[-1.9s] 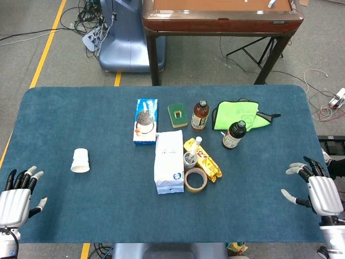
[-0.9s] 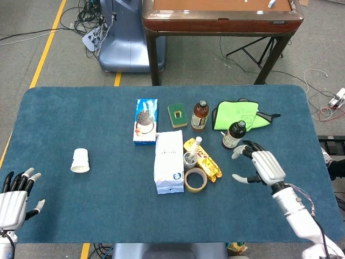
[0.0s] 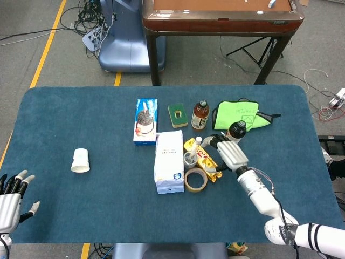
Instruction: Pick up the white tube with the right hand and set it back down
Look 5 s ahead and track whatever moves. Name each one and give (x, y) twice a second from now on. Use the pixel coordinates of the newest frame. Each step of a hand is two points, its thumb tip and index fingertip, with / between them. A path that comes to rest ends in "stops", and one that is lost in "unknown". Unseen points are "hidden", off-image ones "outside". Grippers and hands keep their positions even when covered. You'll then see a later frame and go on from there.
clear tube with white cap: (194, 149) (188, 149) (187, 150) (186, 150) (186, 151) (186, 151) (186, 151) (186, 150) (187, 149) (193, 146) (211, 141)
left robot hand: (39, 202)/(34, 176) (39, 202)/(34, 176) (37, 203)/(32, 177) (37, 203)/(32, 178) (36, 204)/(31, 178) (34, 205)/(29, 179) (33, 205)/(28, 179) (33, 205)/(27, 179) (33, 205)/(27, 179) (33, 204)/(27, 179) (37, 202)/(32, 176)
right robot hand: (204, 168)/(202, 146) (195, 171)/(192, 148) (192, 172)/(188, 149) (195, 166)/(192, 144) (191, 158)/(188, 142) (186, 157)/(185, 144) (186, 157)/(185, 146) (186, 155)/(186, 145) (187, 153)/(188, 142) (194, 151)/(194, 138) (211, 146)/(207, 138)

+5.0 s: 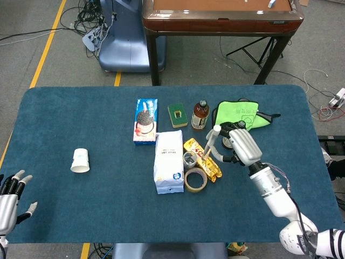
clear tube with white cap: (211, 141) (215, 149) (214, 153) (216, 156) (221, 156) (224, 156) (223, 156) (227, 153) (223, 150) (206, 143) (195, 144)
right robot hand: (211, 146)/(207, 138) (214, 152)/(211, 145) (214, 156)/(211, 149) (215, 158)/(212, 152) (221, 159)/(217, 151) (224, 159)/(220, 151) (223, 160)/(219, 152) (226, 157)/(223, 149) (222, 155)/(218, 147) (206, 148)/(202, 140) (196, 149)/(192, 140)

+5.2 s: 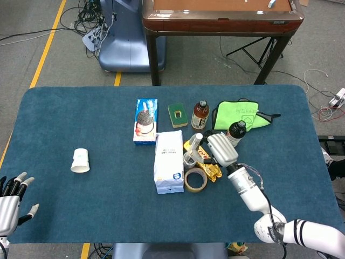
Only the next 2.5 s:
clear tube with white cap: (193, 147) (192, 155) (191, 160) stops
left robot hand: (38, 205)/(34, 179) (39, 205)/(35, 180) (42, 204)/(38, 178) (47, 201)/(44, 175) stops
right robot hand: (194, 151)/(190, 142) (191, 158)/(189, 147) (202, 162)/(200, 144) (234, 170)/(234, 146) (271, 180)/(274, 156) (281, 183)/(285, 159)

